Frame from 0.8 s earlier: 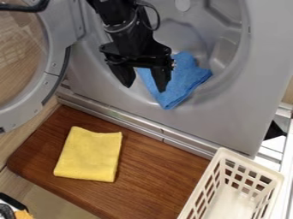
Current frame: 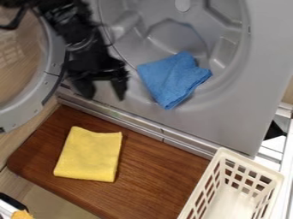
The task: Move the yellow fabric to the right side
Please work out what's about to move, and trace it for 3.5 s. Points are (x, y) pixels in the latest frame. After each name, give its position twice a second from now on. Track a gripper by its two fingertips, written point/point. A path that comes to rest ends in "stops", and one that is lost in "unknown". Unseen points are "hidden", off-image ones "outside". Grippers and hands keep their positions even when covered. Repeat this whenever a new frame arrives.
yellow folded cloth: (90, 155) (90, 155) (90, 155) (90, 155) (94, 156) (109, 163) (147, 187) (158, 193)
black robot gripper: (90, 98)/(121, 100) (79, 130)/(110, 132) (70, 152)/(101, 155) (71, 160)/(100, 162) (77, 164)/(105, 166) (91, 168)/(119, 173) (128, 189)/(156, 199) (139, 194)/(167, 206)

